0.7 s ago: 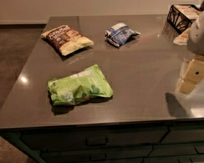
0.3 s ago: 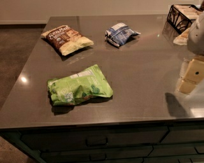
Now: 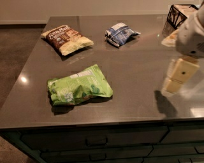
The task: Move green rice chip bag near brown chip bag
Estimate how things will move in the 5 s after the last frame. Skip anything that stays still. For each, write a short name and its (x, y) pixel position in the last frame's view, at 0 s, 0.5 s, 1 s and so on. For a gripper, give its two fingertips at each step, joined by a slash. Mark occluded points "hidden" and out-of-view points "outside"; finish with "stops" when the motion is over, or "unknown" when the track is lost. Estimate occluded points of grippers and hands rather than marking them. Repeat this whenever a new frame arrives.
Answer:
green rice chip bag: (80, 87) (80, 87) (80, 87) (80, 87) (80, 87) (79, 89) (77, 88) (82, 80) (82, 69) (80, 56) (77, 52)
robot gripper: (166, 95)/(163, 43) (138, 94)/(136, 45) (114, 98)/(114, 53) (96, 104)/(97, 61) (86, 108)/(87, 67) (83, 103)/(84, 79) (82, 95)/(83, 86) (87, 84)/(87, 76) (87, 71)/(87, 64) (83, 58)/(84, 52) (79, 54)/(80, 48)

